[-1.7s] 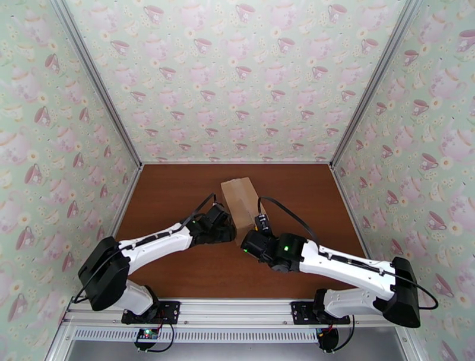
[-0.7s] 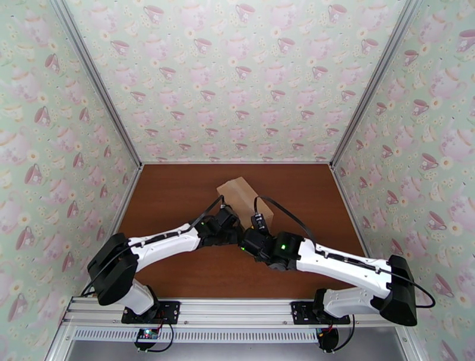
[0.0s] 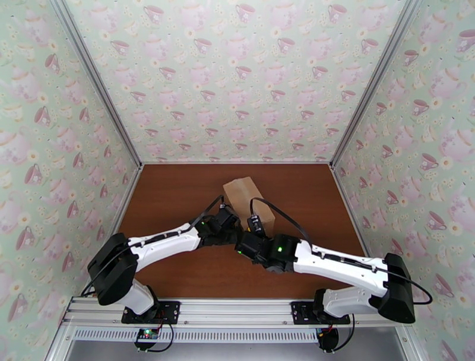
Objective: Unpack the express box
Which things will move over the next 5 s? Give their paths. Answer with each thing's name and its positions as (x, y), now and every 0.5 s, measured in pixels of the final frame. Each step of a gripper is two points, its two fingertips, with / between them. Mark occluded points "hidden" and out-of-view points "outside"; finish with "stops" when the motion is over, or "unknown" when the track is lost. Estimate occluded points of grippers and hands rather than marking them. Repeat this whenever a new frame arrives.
yellow and black utility knife: (253, 235) (254, 236) (255, 238) (255, 239) (261, 244) (266, 242) (263, 227) (243, 219) stops
left gripper: (247, 235)/(246, 232) (244, 222)/(244, 219) (242, 208)/(241, 206) (239, 195)/(238, 192) (233, 193)/(232, 190) (229, 189)/(229, 186) (226, 207)/(226, 203) (231, 218)/(234, 210) (235, 215)/(238, 208) (238, 212)/(241, 205) (238, 209)/(240, 204)
right gripper: (251, 237)/(257, 235) (252, 238)/(258, 237) (252, 240)/(258, 238) (253, 241)/(259, 240) (258, 247)/(264, 245) (265, 246)/(271, 244) (261, 232)/(267, 230) (242, 224)/(248, 221) stops

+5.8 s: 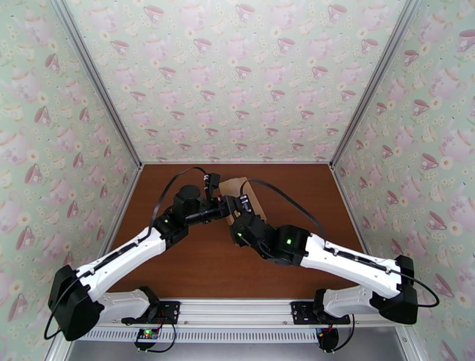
yellow and black utility knife: (238, 217) (232, 214) (215, 169) (219, 151) (226, 149) (236, 150) (239, 151) stops
left gripper: (236, 205)/(237, 202) (229, 198)/(231, 195) (204, 152)/(205, 149) (203, 133)/(204, 130) (210, 130)/(210, 127) (221, 133)/(221, 130) (225, 134)/(225, 131) (224, 135)/(224, 132) (223, 136)/(223, 133) (223, 137)/(224, 134) (224, 144)/(224, 137)
right gripper: (237, 223)/(245, 219) (232, 231)/(239, 224) (246, 191)/(247, 185) (244, 166)/(247, 154) (242, 163)/(246, 148) (241, 163)/(245, 149) (241, 163)/(244, 150) (242, 162)/(244, 150) stops

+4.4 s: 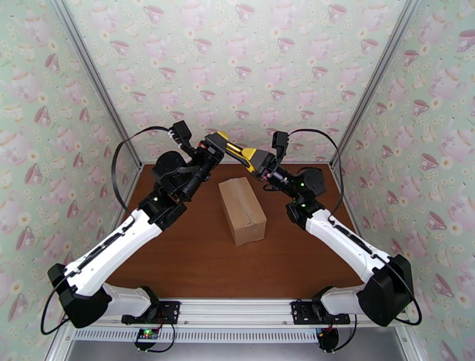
brown cardboard box: (242, 211) (242, 211) (242, 211) (242, 211) (242, 211) (243, 213) (247, 219) (249, 224) stops
yellow and black utility knife: (237, 152) (239, 154) (243, 158) (258, 170) (272, 180) (275, 184) (271, 189) (266, 195) (261, 192) (256, 189) (251, 194)
left gripper: (223, 136)/(223, 133) (224, 142)/(224, 137) (210, 150)/(210, 143) (205, 163)/(205, 157) (218, 163)/(218, 159) (229, 167)/(228, 163) (232, 181)/(232, 177) (227, 186)/(227, 182) (228, 199)/(228, 195) (235, 205)/(235, 202) (236, 205)/(236, 201)
right gripper: (242, 158)/(243, 150) (244, 159)/(245, 152) (248, 163)/(249, 157) (261, 174)/(263, 170) (272, 182)/(274, 178) (275, 186)/(276, 182) (270, 191)/(272, 187) (265, 198)/(267, 193) (259, 194)/(261, 190) (253, 191)/(254, 187) (249, 197)/(250, 192)

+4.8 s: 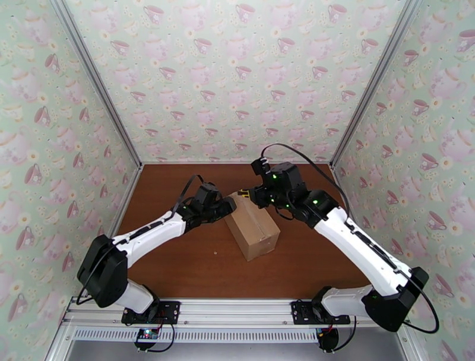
left gripper: (236, 205)/(236, 201) (236, 205)/(236, 201) (235, 205)/(235, 202) (234, 206)/(234, 202) (234, 206)/(234, 203) (232, 206)/(232, 202) (230, 206)/(230, 202) (227, 200)/(227, 196) (228, 196)/(228, 192) (232, 193)/(232, 189) (234, 192)/(234, 189)

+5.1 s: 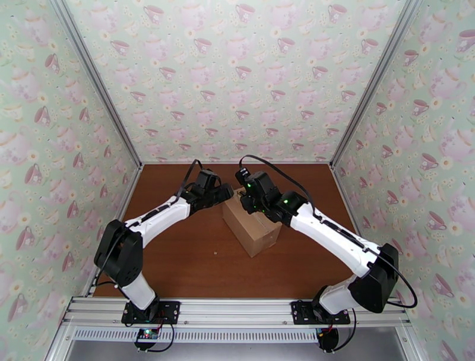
yellow and black utility knife: (248, 198) (249, 199) (250, 200) (250, 200) (250, 200) (252, 202) (252, 204) (252, 205) (251, 207) stops
right gripper: (244, 199)/(248, 195) (245, 200)/(249, 196) (246, 201)/(250, 197) (246, 201)/(250, 197) (246, 201)/(250, 197) (248, 204)/(252, 199) (249, 206)/(252, 202) (248, 207)/(252, 203) (248, 210)/(253, 206) stops

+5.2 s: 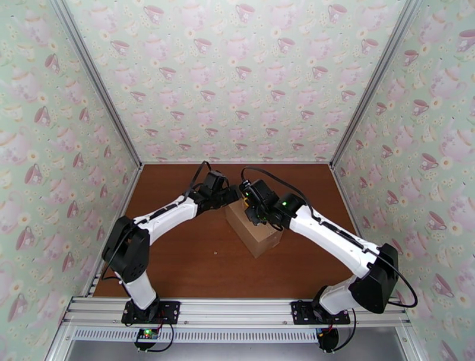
yellow and black utility knife: (252, 209) (255, 214) (257, 217) (259, 219) (260, 221) (262, 224) (262, 224) (262, 224) (263, 225) (265, 227) (266, 228)
left gripper: (241, 194)/(241, 190) (241, 194)/(241, 190) (241, 193)/(241, 189) (241, 192)/(241, 188) (240, 192)/(240, 188) (236, 194)/(236, 190) (235, 196)/(235, 193) (245, 205)/(245, 202) (246, 202)/(246, 199) (244, 200)/(244, 196) (245, 198)/(245, 195)
right gripper: (249, 212)/(254, 209) (252, 217)/(257, 213) (255, 220)/(260, 216) (257, 222)/(261, 219) (258, 224)/(262, 220) (260, 227)/(264, 223) (260, 227)/(264, 223) (260, 227)/(265, 223) (261, 228)/(266, 224) (263, 230)/(267, 226) (264, 231)/(269, 227)

